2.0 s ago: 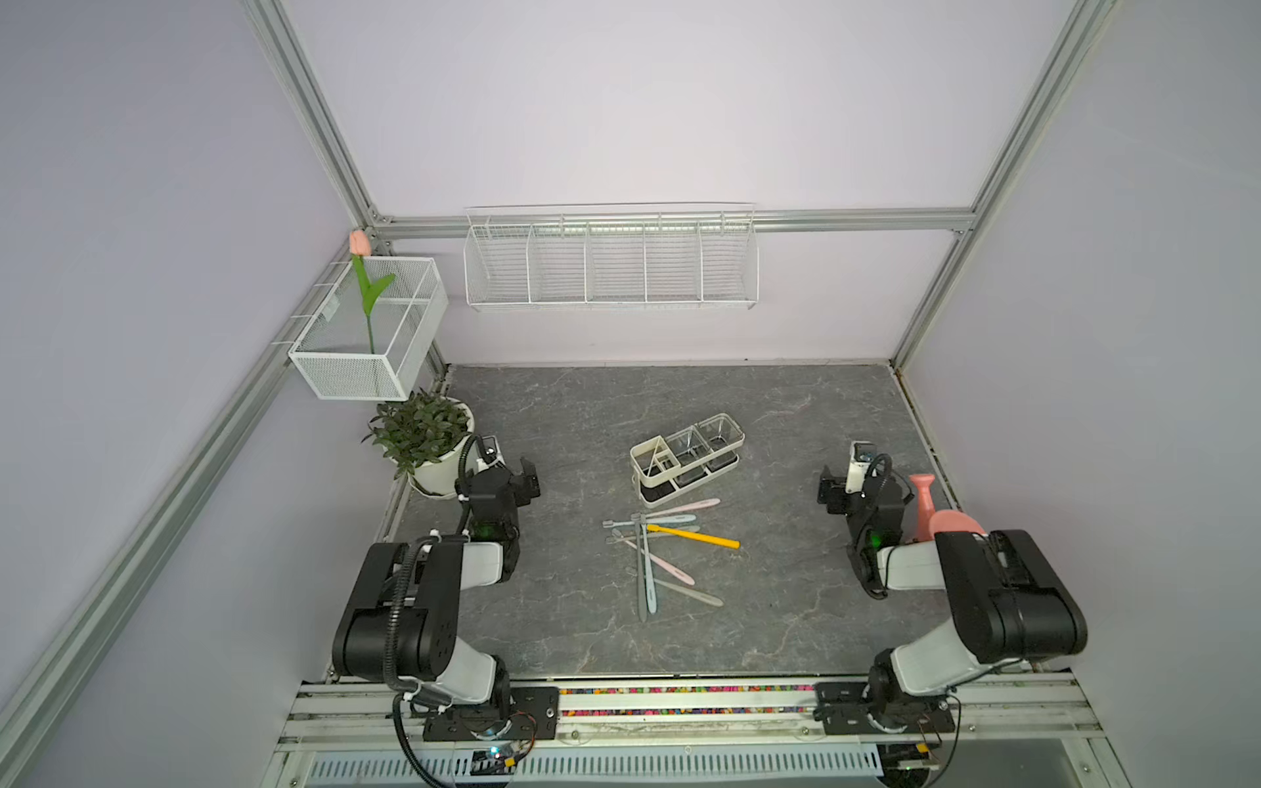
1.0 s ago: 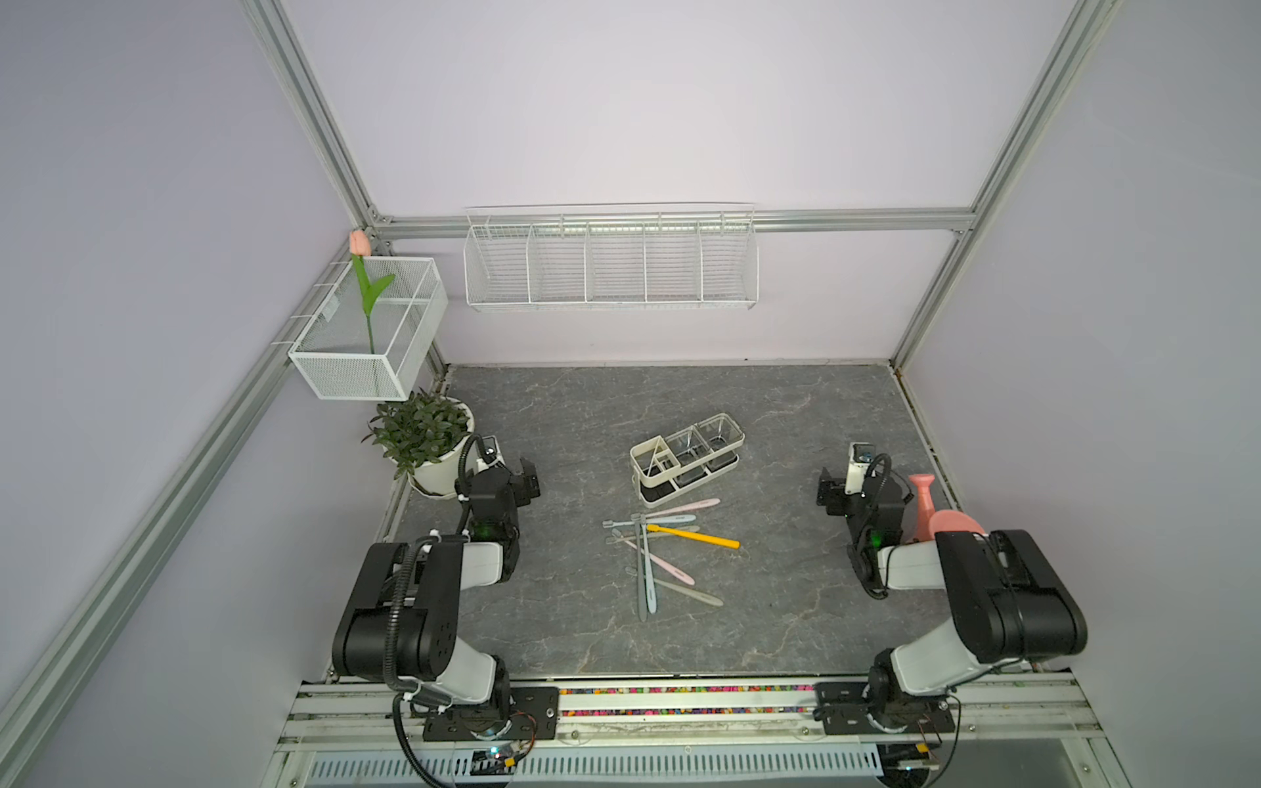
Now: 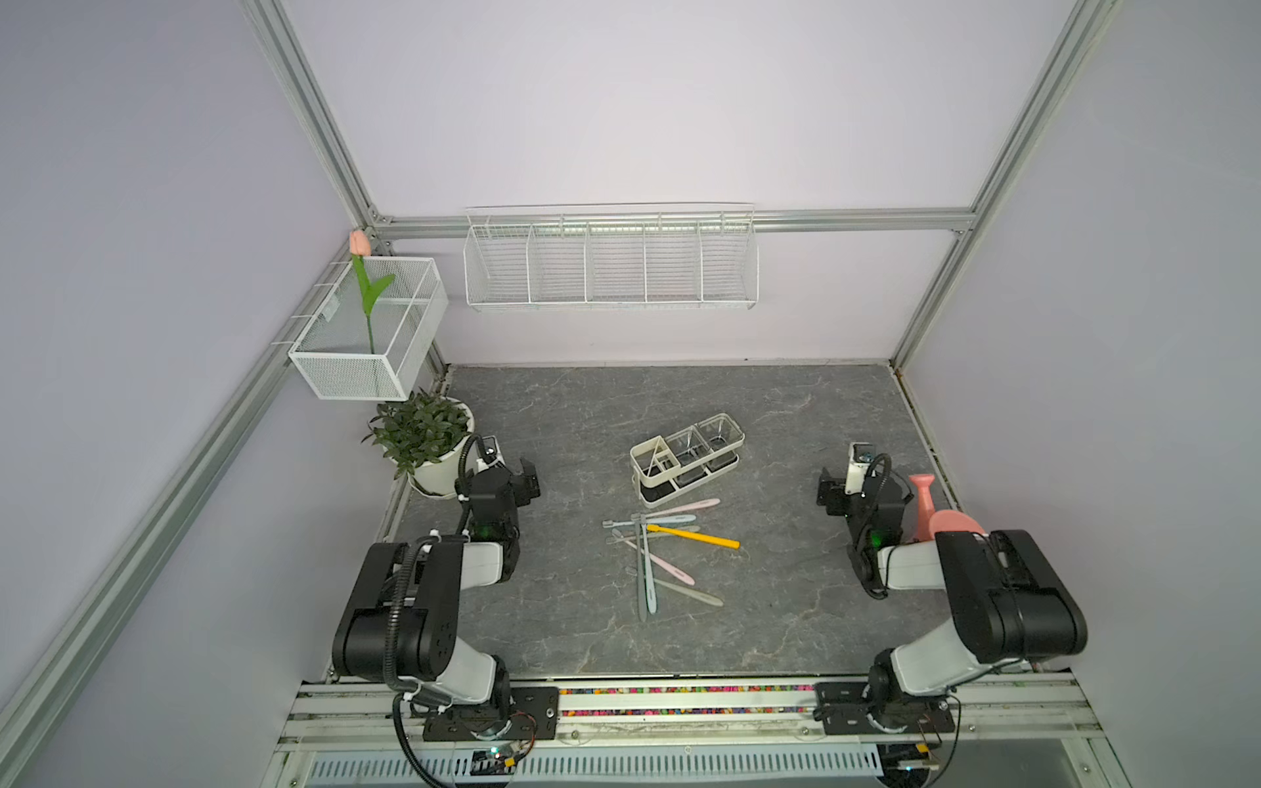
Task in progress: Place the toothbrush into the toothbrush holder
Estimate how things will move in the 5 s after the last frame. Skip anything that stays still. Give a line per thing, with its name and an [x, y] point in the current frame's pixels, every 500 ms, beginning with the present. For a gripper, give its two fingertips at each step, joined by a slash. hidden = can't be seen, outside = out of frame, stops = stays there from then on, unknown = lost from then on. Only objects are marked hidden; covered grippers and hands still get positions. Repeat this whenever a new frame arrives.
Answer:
robot's left gripper: [474, 472]/[523, 462] [486, 434]/[536, 430] [502, 456]/[551, 455] [500, 458]/[549, 457] [492, 459]/[543, 455] [490, 458]/[541, 453] [503, 450]/[554, 448] [539, 453]/[590, 459] [531, 468]/[583, 470] stops
robot's right gripper: [825, 470]/[869, 471] [825, 470]/[869, 471] [825, 470]/[869, 471] [825, 470]/[869, 471] [825, 470]/[869, 471] [825, 470]/[869, 471] [825, 470]/[868, 471] [833, 444]/[880, 446] [750, 472]/[790, 455] [712, 545]/[746, 517] [708, 552]/[738, 528]

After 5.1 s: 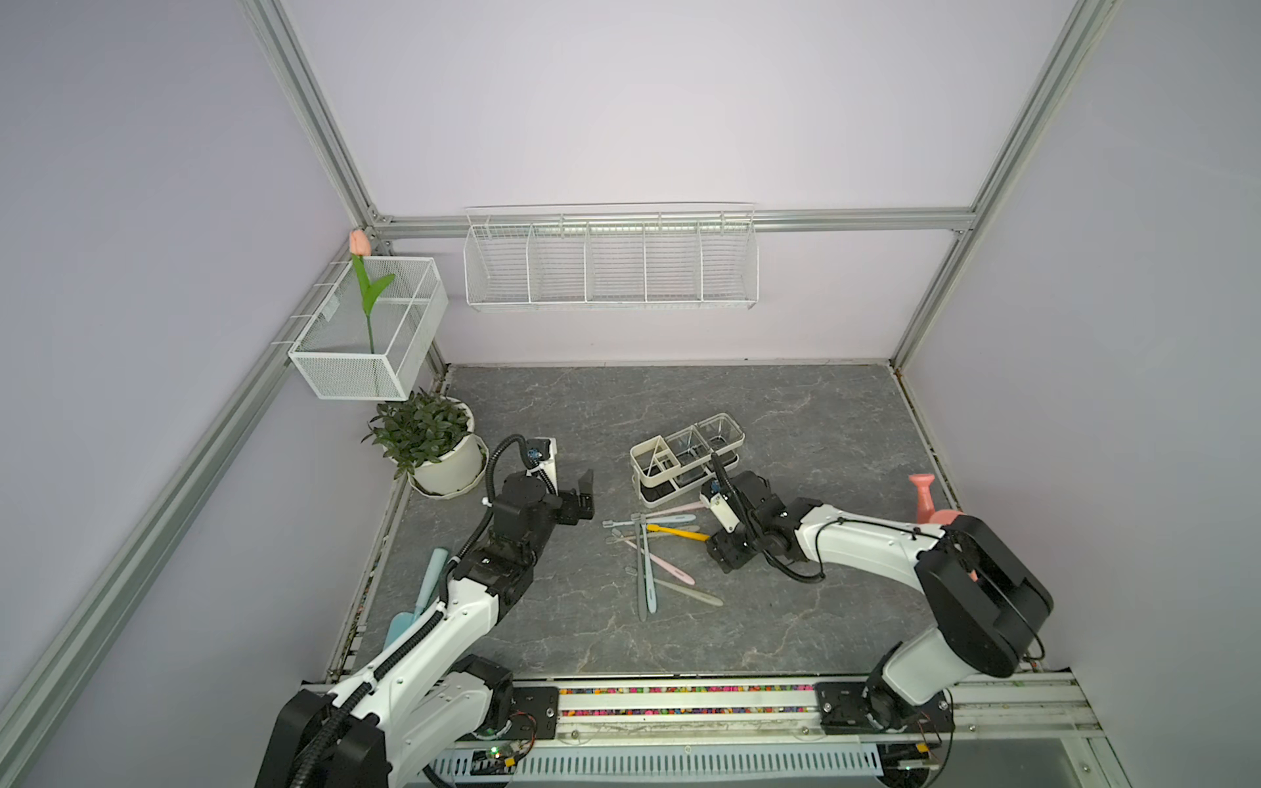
yellow toothbrush: [694, 536] [692, 539] [692, 541] [692, 542] [688, 543] [689, 537] [691, 525] [692, 515] [687, 511] stops
robot's left gripper: [540, 470]/[590, 473] [541, 472]/[590, 476] [541, 472]/[591, 475] [554, 476]/[601, 481] [571, 479]/[613, 488] [579, 479]/[620, 489] [586, 483]/[626, 491] [620, 477]/[653, 481] [651, 493]/[678, 497] [665, 494]/[685, 496] [674, 491]/[687, 492]
robot's right gripper: [710, 553]/[738, 531] [704, 550]/[720, 536] [710, 558]/[723, 546] [712, 561]/[726, 547] [704, 557]/[714, 547] [705, 555]/[708, 552] [709, 551]/[712, 547] [707, 540]/[711, 537] [700, 534]/[704, 530] stops

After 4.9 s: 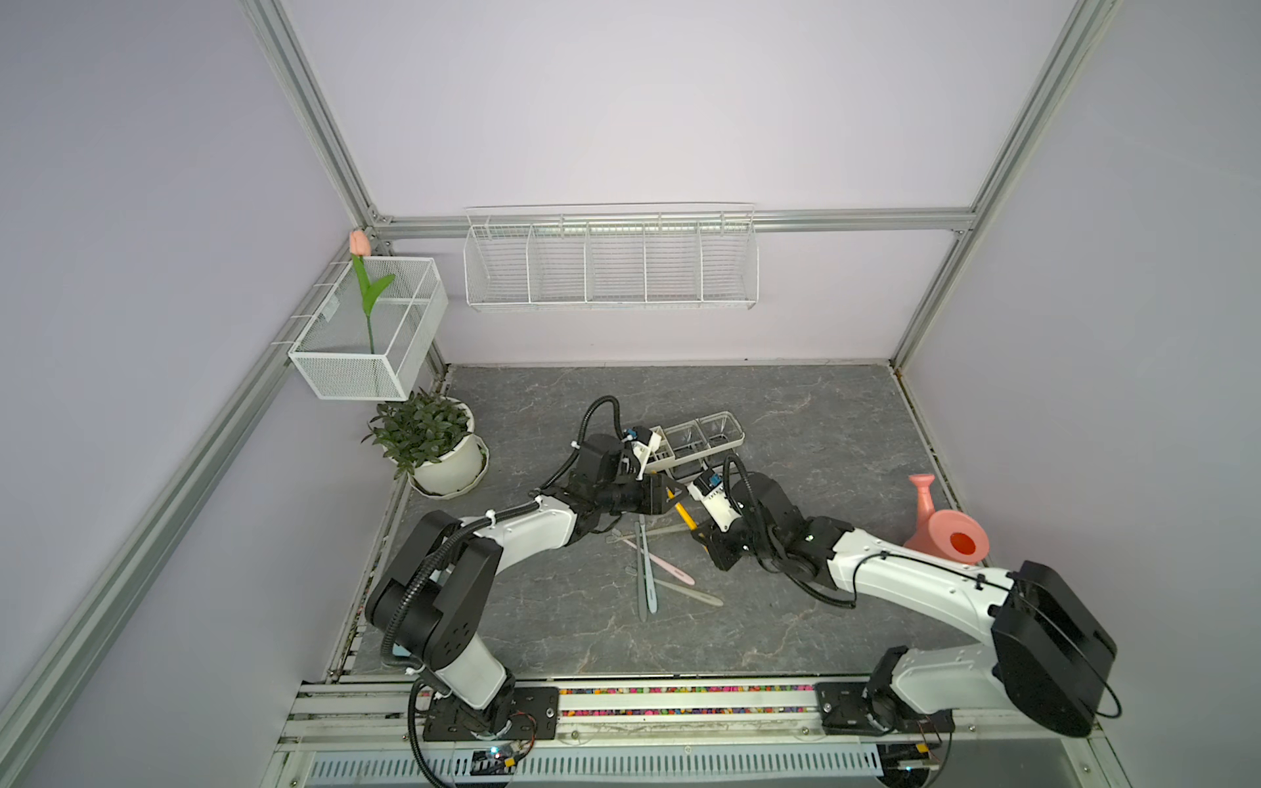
robot's left gripper: [674, 491]/[687, 492] [687, 491]/[690, 492] [683, 490]/[686, 490] [682, 495]/[684, 496] [683, 495]/[686, 497] [698, 498]/[700, 499] [703, 501]/[705, 503] [698, 494]/[704, 500] [697, 486]/[700, 488] stops
robot's right gripper: [693, 533]/[696, 530] [689, 534]/[693, 531] [686, 535]/[694, 528] [693, 538]/[718, 518] [712, 538]/[744, 513] [689, 543]/[709, 523] [682, 532]/[684, 530] [684, 524]/[687, 521] [686, 519]/[689, 517] [687, 519]/[689, 517] [679, 529]/[699, 510]

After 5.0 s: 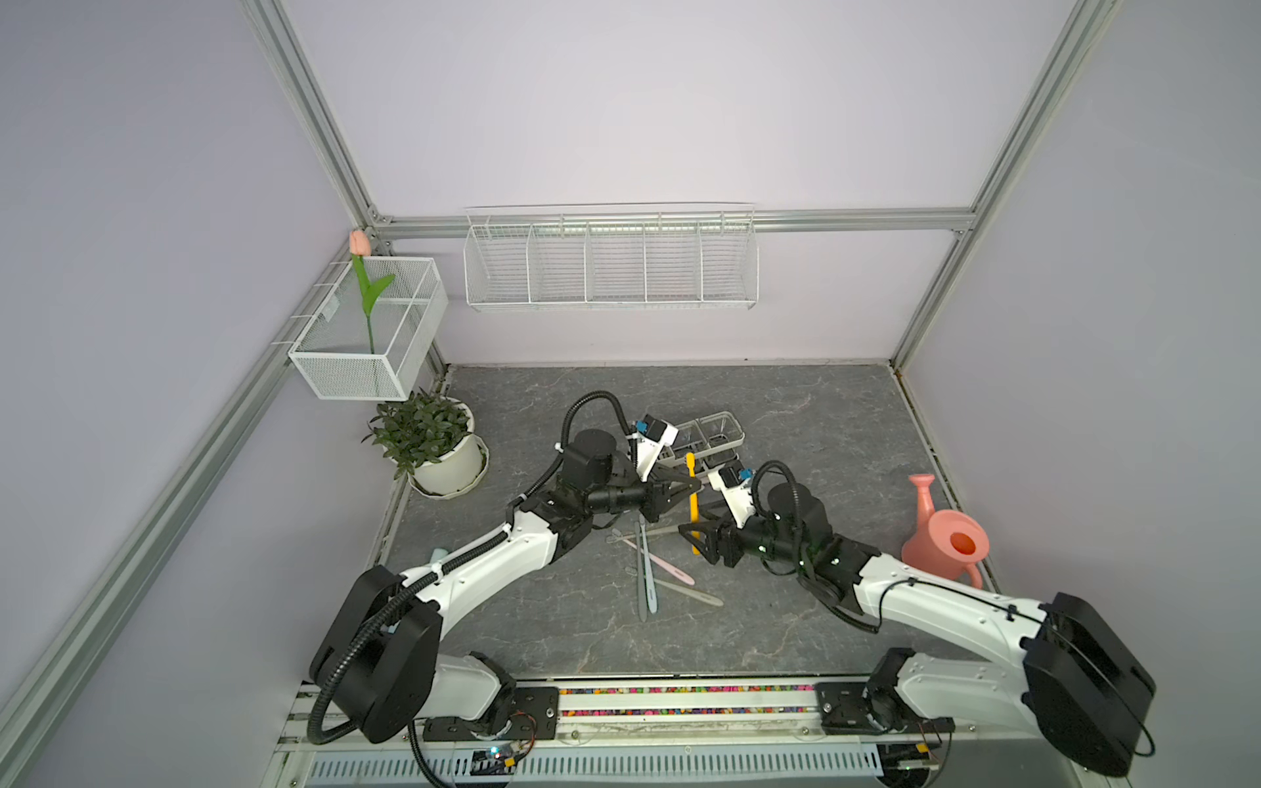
yellow toothbrush: [694, 504] [681, 497] [660, 475] [637, 449] [621, 431] hidden hidden hidden hidden hidden hidden
robot's left gripper: [697, 483]/[699, 485] [685, 475]/[687, 477] [666, 450]/[669, 451] [639, 408]/[643, 410] [623, 408]/[627, 409] [636, 400]/[640, 401] [648, 406]/[651, 407] [651, 411]/[654, 412] [651, 423]/[654, 424] stops
robot's right gripper: [679, 528]/[698, 510] [701, 534]/[730, 514] [741, 519]/[776, 505] [770, 539]/[808, 529] [765, 531]/[806, 524] [766, 527]/[807, 524] [767, 521]/[808, 520] stops

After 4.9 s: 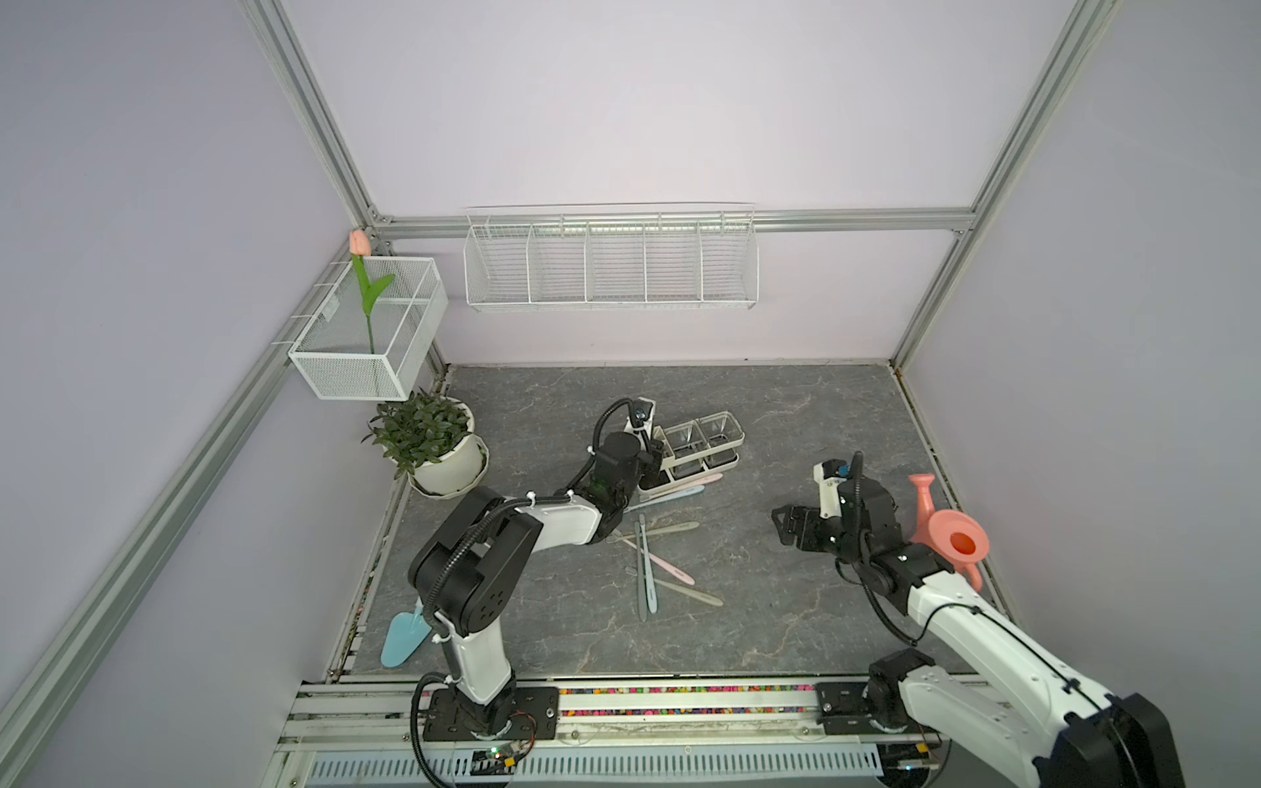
robot's left gripper: [650, 426]/[653, 427] [640, 428]/[654, 432] [638, 428]/[655, 432] [637, 429]/[657, 434] [643, 427]/[666, 435] [640, 410]/[665, 419] [603, 443]/[630, 453] [572, 467]/[623, 478] [576, 465]/[626, 473] [564, 465]/[616, 469] [565, 466]/[616, 470]
robot's right gripper: [773, 514]/[812, 516] [775, 517]/[814, 520] [776, 518]/[816, 521] [778, 520]/[816, 524] [775, 521]/[813, 525] [771, 522]/[808, 526] [717, 546]/[747, 539] [672, 553]/[706, 539] [656, 566]/[692, 548] [642, 559]/[666, 546] [640, 562]/[651, 556]

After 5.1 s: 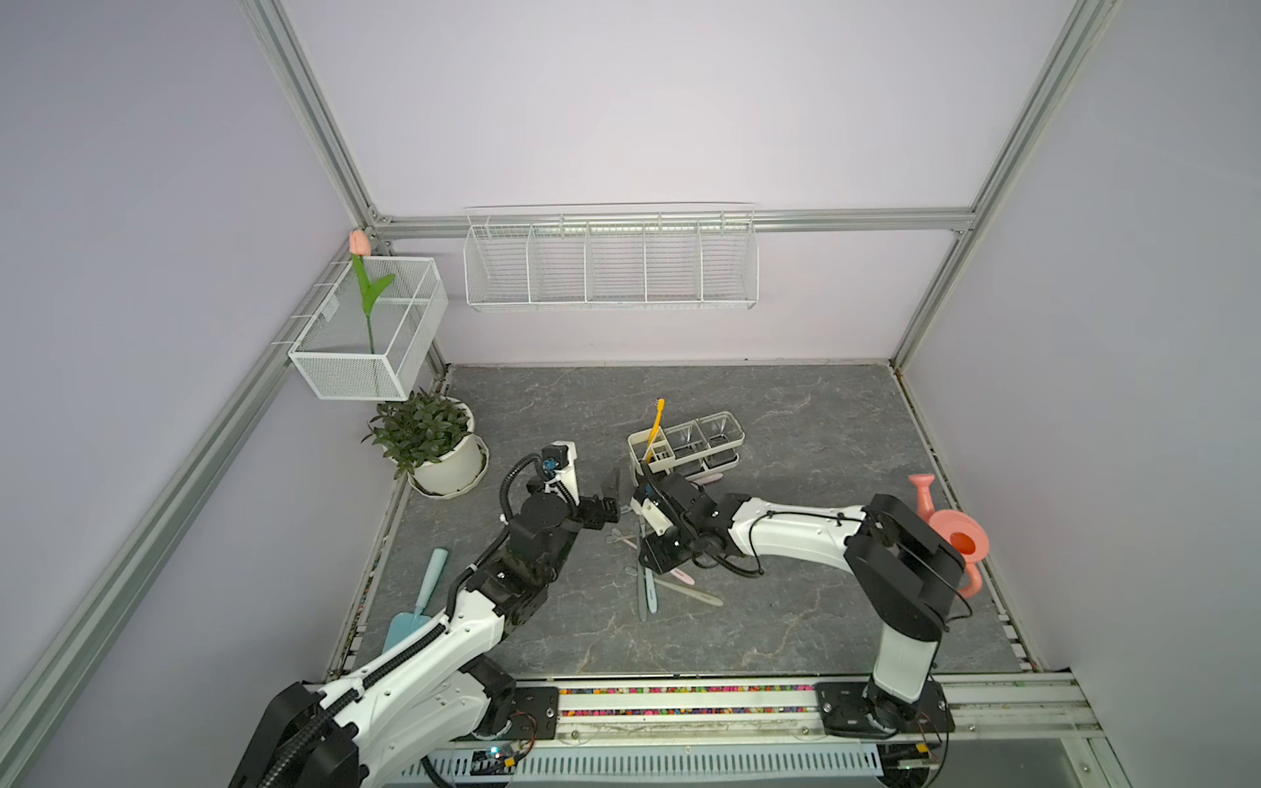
light blue toothbrush: [648, 565] [652, 564] [655, 563] [660, 559] [670, 548] [669, 540] [661, 535] [654, 528] stops
robot's left gripper: [565, 466]/[617, 470] [565, 467]/[616, 471] [567, 468]/[617, 472] [566, 470]/[617, 474] [577, 474]/[627, 481] [604, 479]/[646, 488] [615, 484]/[648, 487] [625, 486]/[650, 489] [630, 486]/[646, 488] stops
robot's right gripper: [640, 562]/[651, 556] [642, 560]/[651, 554] [642, 564]/[650, 558] [655, 561]/[658, 559] [666, 544]/[669, 542] [663, 534]/[666, 532] [651, 530]/[654, 528] [644, 522]/[647, 520] stops

